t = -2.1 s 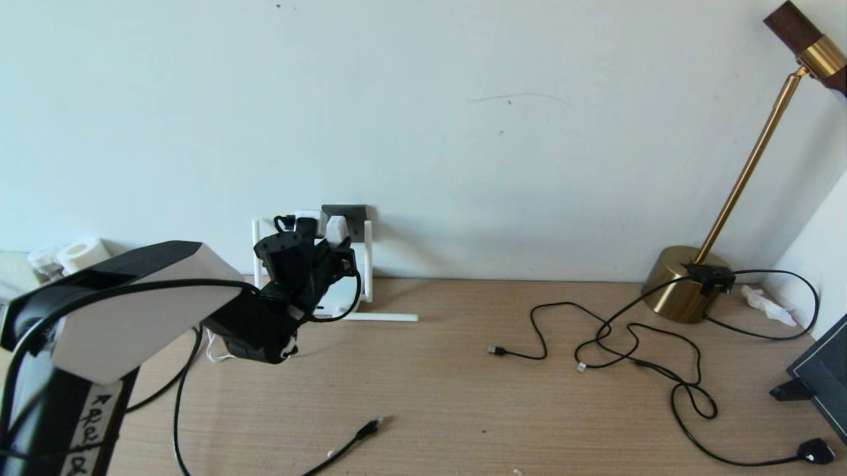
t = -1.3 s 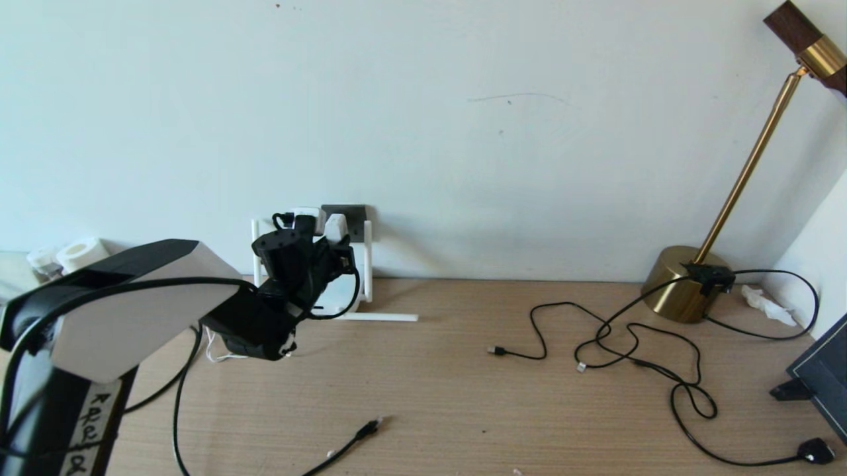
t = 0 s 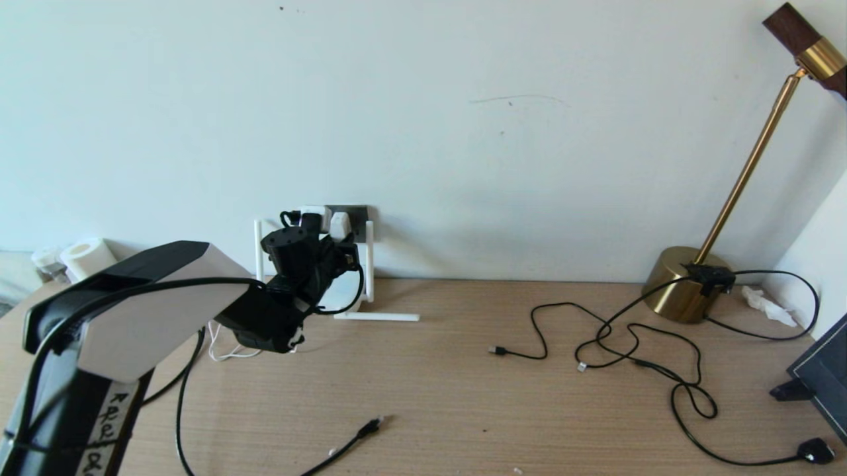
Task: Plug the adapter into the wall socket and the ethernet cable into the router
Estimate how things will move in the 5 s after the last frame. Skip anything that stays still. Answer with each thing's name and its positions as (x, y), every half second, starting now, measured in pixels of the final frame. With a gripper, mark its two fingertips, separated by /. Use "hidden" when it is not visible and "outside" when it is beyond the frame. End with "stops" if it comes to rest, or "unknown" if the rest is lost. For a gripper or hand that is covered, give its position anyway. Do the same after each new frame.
robot's left gripper: (339, 226)/(353, 228) (339, 225)/(353, 226) (337, 225)/(351, 227) (338, 228)/(351, 230) (338, 228)/(351, 230) (334, 225)/(354, 228) (323, 219)/(362, 223) (316, 214)/(364, 220) (299, 190)/(347, 196) (287, 190)/(289, 191) (293, 406)/(299, 420)

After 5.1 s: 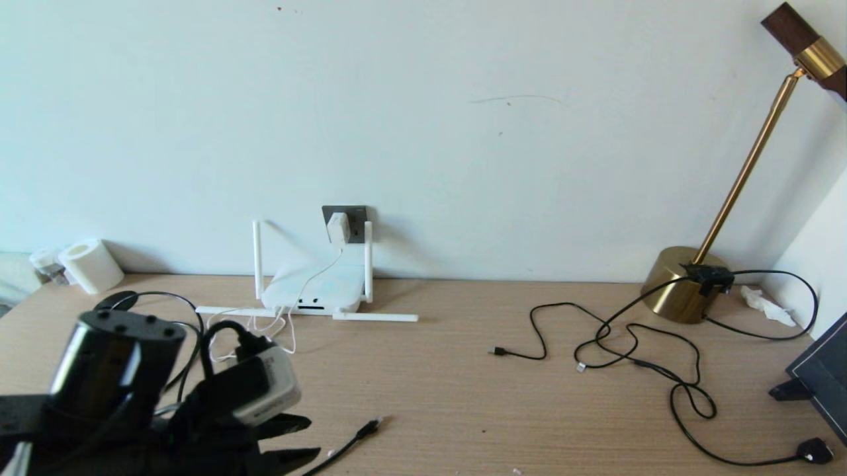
black ethernet cable: (183, 389) (183, 389) (183, 389) (183, 389) (188, 390) (194, 381) (211, 345) (236, 325) (255, 320) (270, 320) hidden
robot's left gripper: (300, 410)/(308, 432) (340, 410)/(359, 462) (345, 412)/(367, 473) (340, 408)/(360, 464) (347, 439)/(349, 445) (359, 423)/(360, 425) (383, 294)/(384, 296) (421, 255)/(422, 258) (465, 229)/(466, 232) (491, 257)/(492, 261) (535, 288)/(536, 292)
robot's right gripper: outside outside outside outside outside outside outside outside outside (798, 359)/(775, 352) (694, 373)/(671, 341)

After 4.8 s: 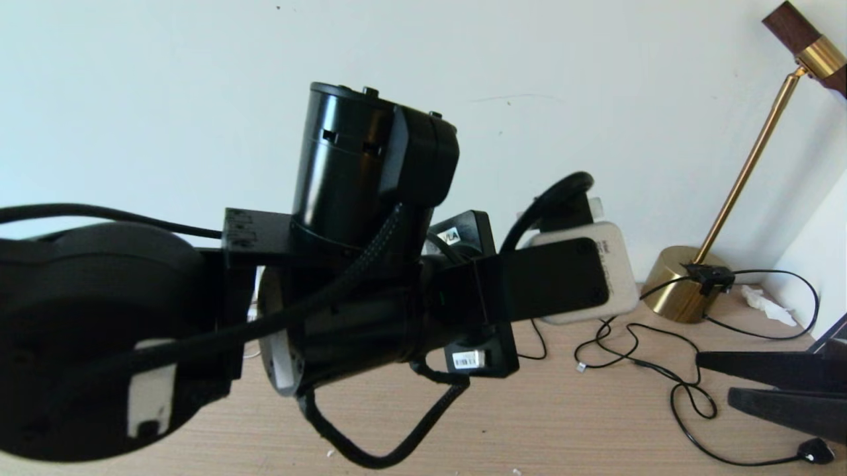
black ethernet cable: hidden hidden hidden hidden (351, 331) (360, 331) (360, 331) (359, 335) (349, 342) (330, 340) (325, 319)
robot's left gripper: (524, 272)/(525, 276) (553, 293)/(554, 297) (581, 300)/(582, 304) (604, 314)/(605, 318) (624, 328)/(625, 332) (630, 334)/(631, 339) (632, 332)/(633, 336) (633, 326)/(637, 347) (619, 283)/(634, 371) (574, 254)/(588, 370) (577, 215)/(593, 339)
robot's right gripper: (730, 389)/(700, 357) (673, 366)/(654, 337) (666, 361)/(651, 332) (671, 361)/(654, 331) (672, 357)/(656, 328) (669, 354)/(657, 328) (661, 346)/(660, 344) (659, 360)/(658, 357) (680, 398)/(679, 396) (711, 314)/(707, 321) (635, 263)/(632, 273)

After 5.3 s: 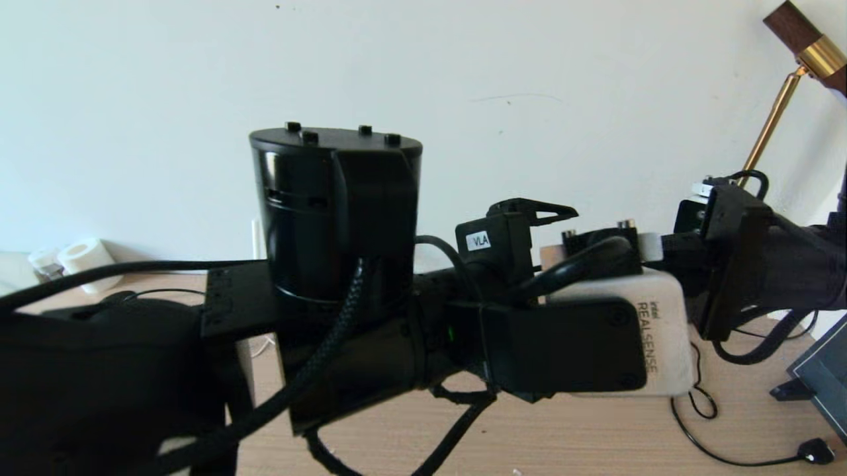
robot's left gripper: (571, 205)/(588, 330) (560, 190)/(580, 314) (542, 191)/(562, 309) (546, 172)/(569, 291) (524, 203)/(546, 312) (531, 197)/(554, 309) (547, 199)/(570, 316) (554, 213)/(571, 301) (567, 260)/(568, 264) (568, 258)/(568, 261) (566, 217)/(579, 279)
robot's right gripper: (595, 256)/(594, 267) (573, 244)/(573, 254) (575, 245)/(575, 256) (578, 248)/(577, 259) (578, 245)/(577, 256) (577, 247)/(577, 258) stops

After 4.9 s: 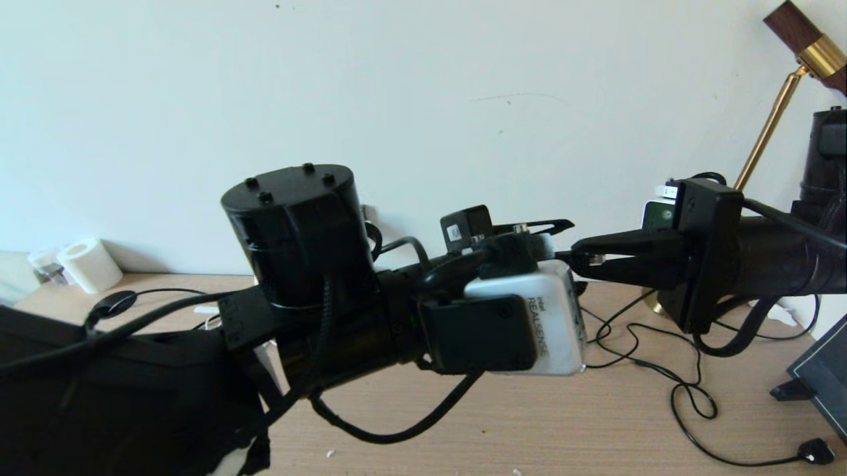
black ethernet cable: (307, 307) (310, 307) (310, 307) (311, 308) (303, 315) (267, 336) (235, 358) (217, 363) (214, 365) (213, 356) (214, 349)
robot's left gripper: (566, 221)/(578, 275) (561, 202)/(580, 297) (563, 223)/(576, 282) (568, 253)/(570, 260) (565, 257)/(567, 264) (454, 275)/(458, 280) (345, 312)/(349, 313) (299, 338)/(303, 338) (301, 351)/(304, 351) (294, 336)/(298, 336) (299, 323)/(302, 323)
robot's right gripper: (573, 253)/(572, 263) (577, 252)/(576, 263) (578, 253)/(577, 264) (577, 254)/(576, 265) (578, 230)/(574, 289) (649, 251)/(647, 306) (824, 379)/outside outside outside outside outside

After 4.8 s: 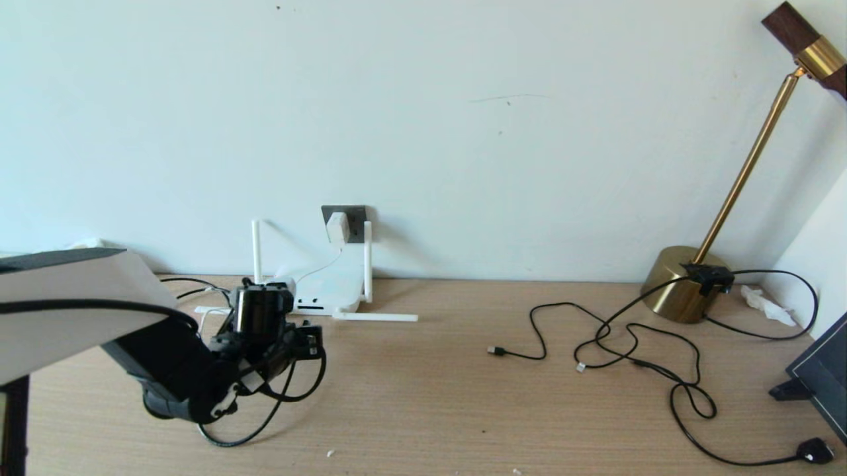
robot's left gripper: (296, 327)/(299, 327) (304, 318)/(308, 318) (319, 315)/(322, 315) (321, 316)/(324, 316) (315, 322)/(319, 322) (309, 321)/(312, 320) stops

